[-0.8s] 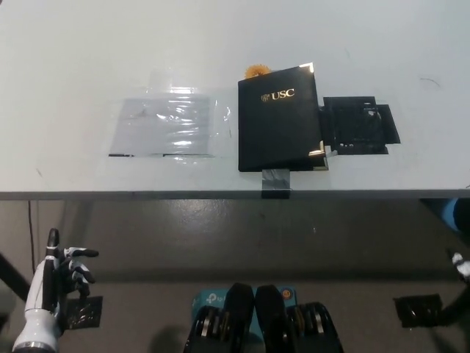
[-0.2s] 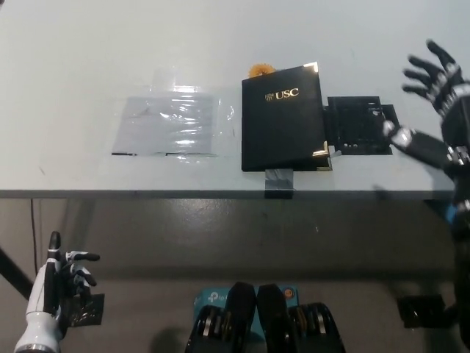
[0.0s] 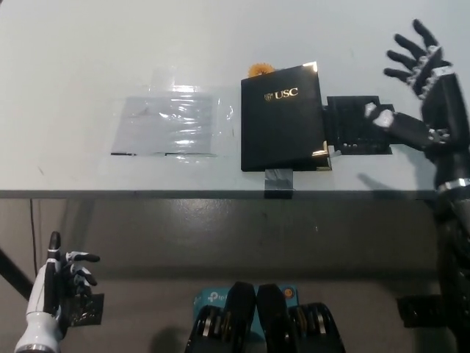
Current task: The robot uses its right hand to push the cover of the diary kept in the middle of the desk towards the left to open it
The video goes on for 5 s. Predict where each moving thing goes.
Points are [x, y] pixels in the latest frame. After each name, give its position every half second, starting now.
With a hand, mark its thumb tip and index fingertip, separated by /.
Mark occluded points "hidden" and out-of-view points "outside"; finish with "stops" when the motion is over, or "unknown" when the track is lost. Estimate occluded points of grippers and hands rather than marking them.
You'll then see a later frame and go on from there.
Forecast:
black USC diary: [283, 120] [283, 120] [283, 120] [280, 119] [278, 119] [276, 116] [262, 115] [242, 122] [237, 126] [236, 127] [239, 123]
left robot hand: [55, 233]/[99, 259] [57, 236]/[101, 262] [60, 238]/[104, 261] [62, 241]/[106, 264] [64, 243]/[108, 265] [69, 243]/[112, 264] [75, 242]/[118, 265] [76, 241]/[116, 266] [88, 228]/[126, 256] [90, 226]/[127, 255] [91, 236]/[129, 265]
right robot hand: [364, 105]/[416, 21] [341, 105]/[383, 69] [320, 122]/[366, 111] [301, 126]/[347, 118] [278, 130]/[323, 125] [233, 141]/[279, 133] [192, 163]/[238, 122] [191, 193]/[204, 127] [194, 213]/[186, 141] [189, 220]/[182, 161] [183, 176]/[203, 111]

